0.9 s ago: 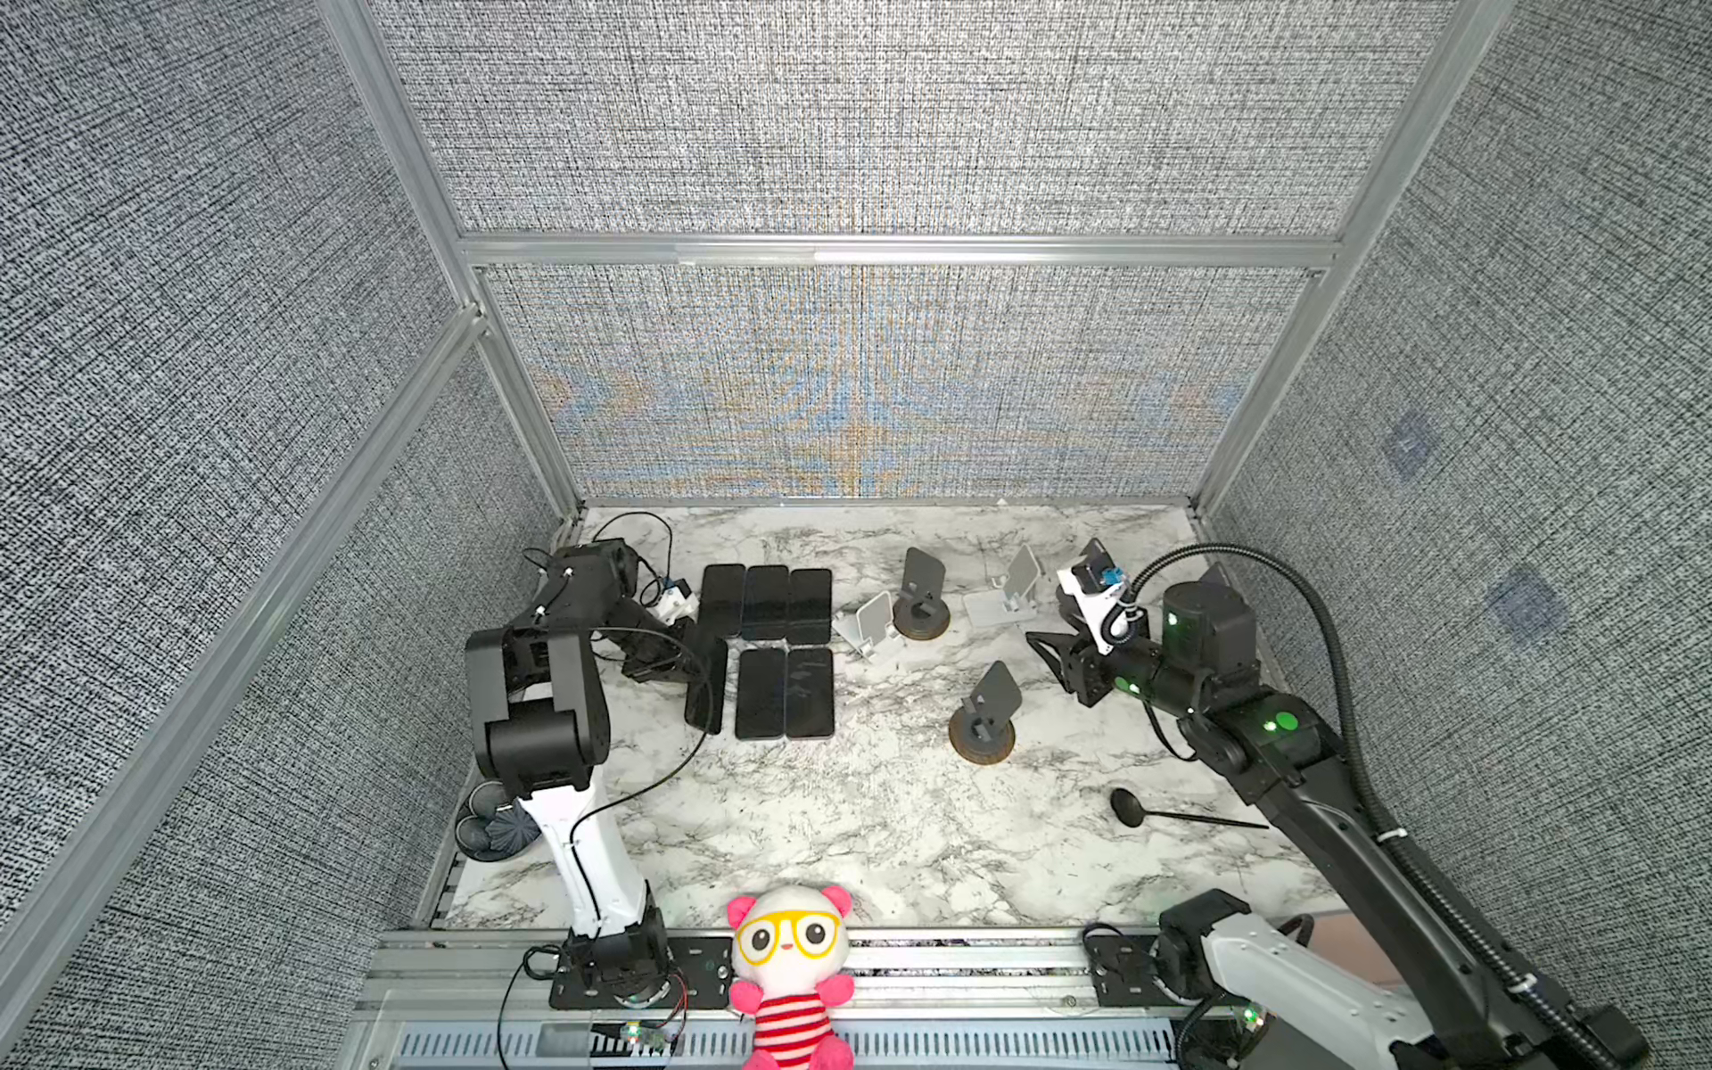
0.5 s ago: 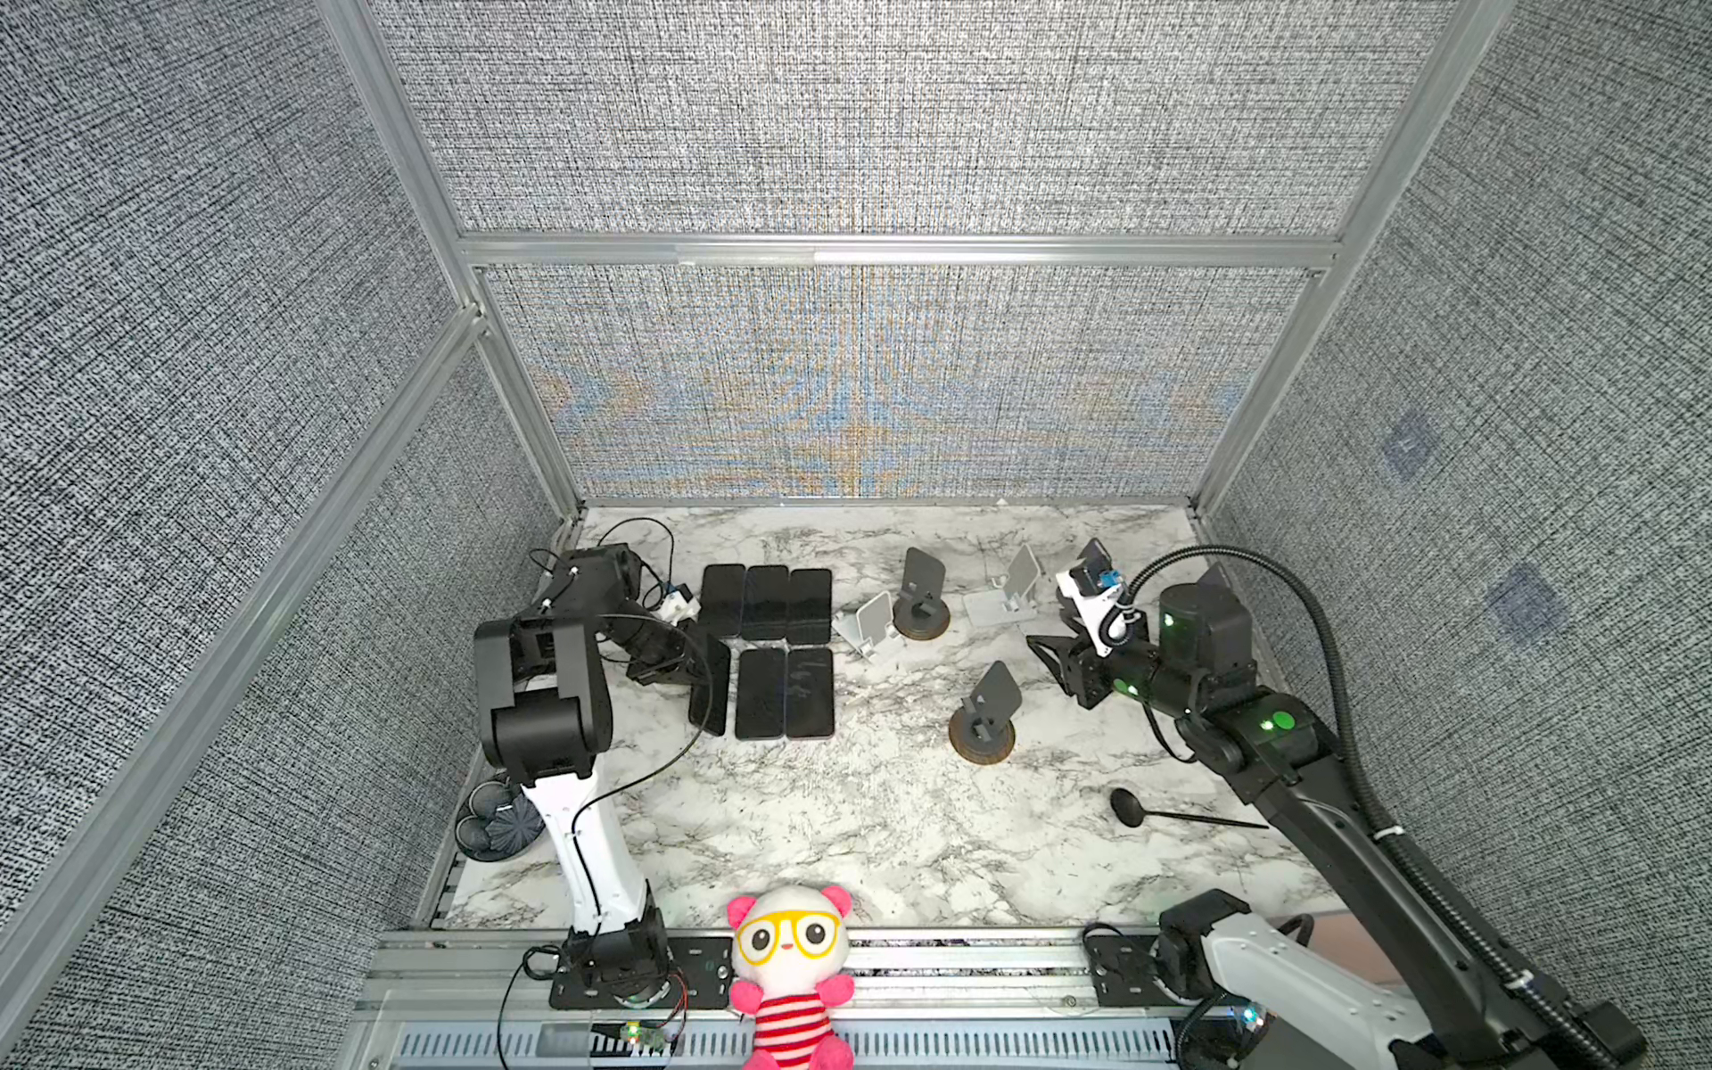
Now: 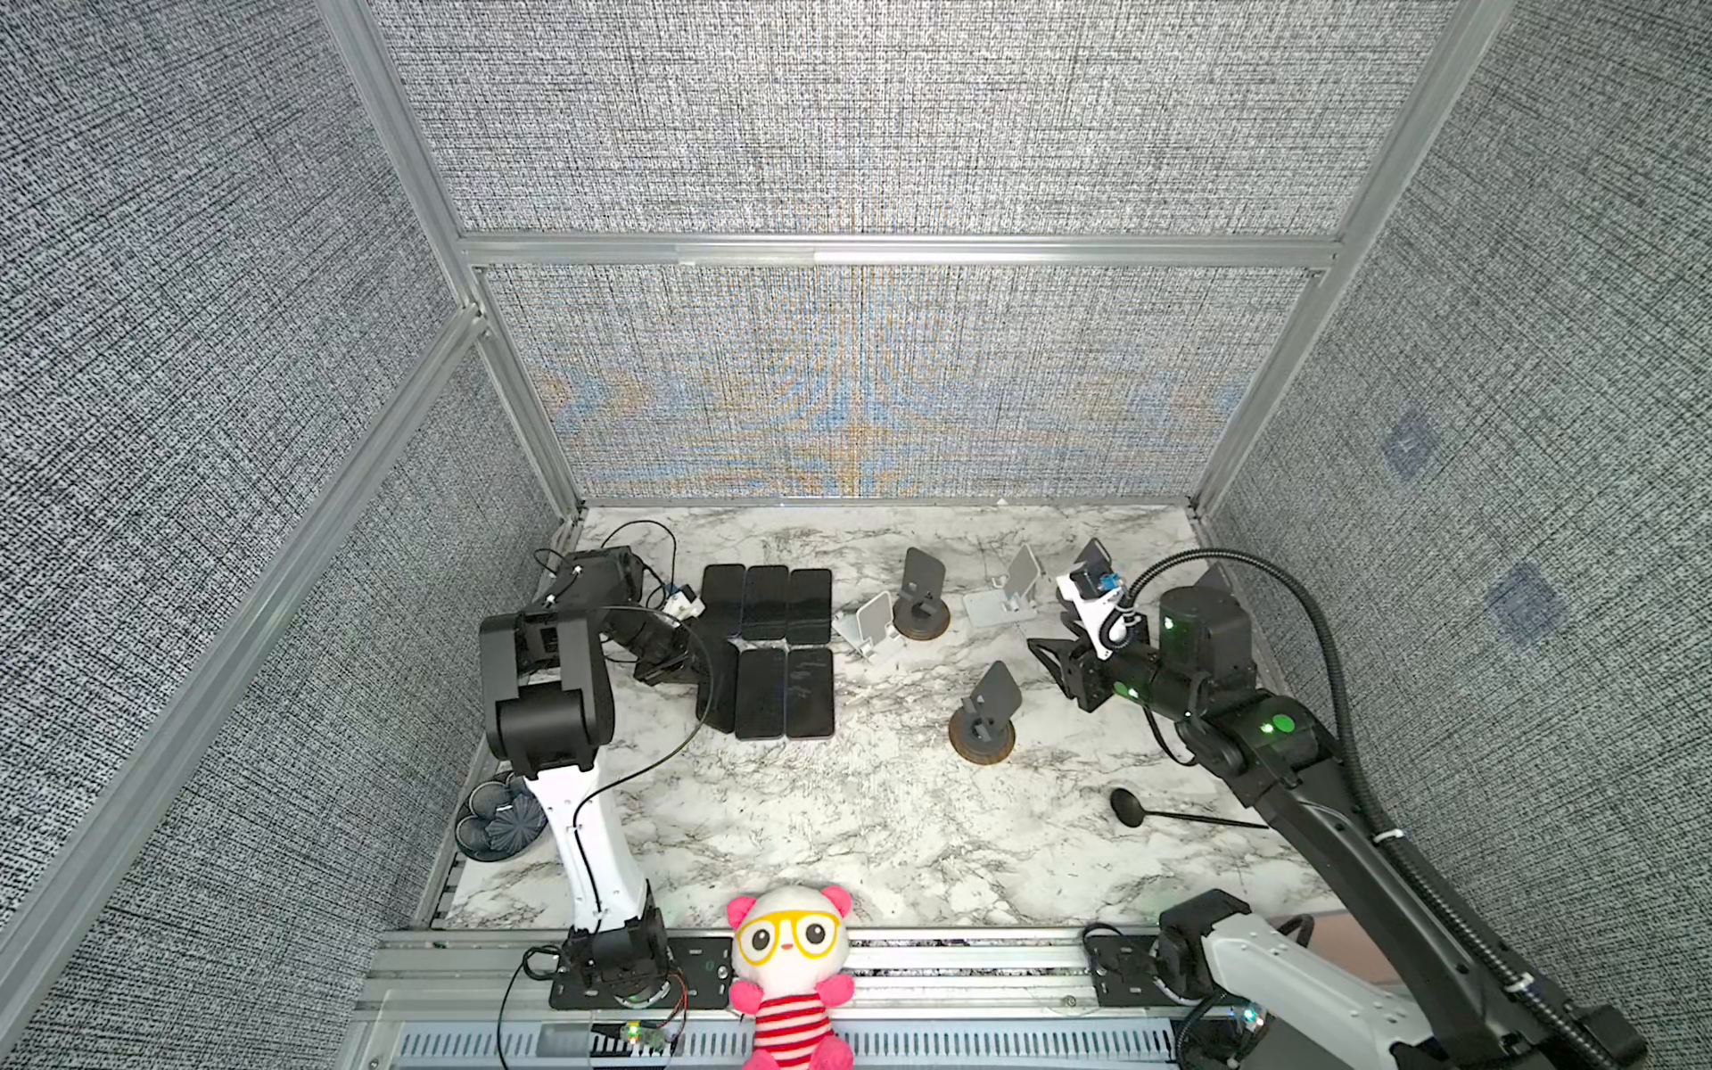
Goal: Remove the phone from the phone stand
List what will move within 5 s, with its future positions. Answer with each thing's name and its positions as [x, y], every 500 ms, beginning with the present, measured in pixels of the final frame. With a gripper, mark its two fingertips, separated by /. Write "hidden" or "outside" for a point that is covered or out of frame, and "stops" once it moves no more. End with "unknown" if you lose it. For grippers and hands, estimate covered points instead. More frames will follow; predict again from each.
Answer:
robot's left gripper: [712, 682]/[715, 681] [700, 689]/[715, 683] [693, 692]/[713, 684] [685, 685]/[713, 675] [652, 664]/[713, 655] [614, 665]/[681, 648] [617, 655]/[684, 645] stops
robot's right gripper: [1029, 642]/[1056, 622] [1029, 646]/[1057, 627] [1031, 650]/[1058, 630] [1035, 651]/[1063, 631] [1077, 642]/[1112, 629] [1108, 689]/[1161, 686] [1103, 692]/[1174, 695] [1099, 670]/[1170, 673] [1090, 661]/[1156, 666] [1085, 639]/[1151, 643] [1085, 642]/[1150, 645]

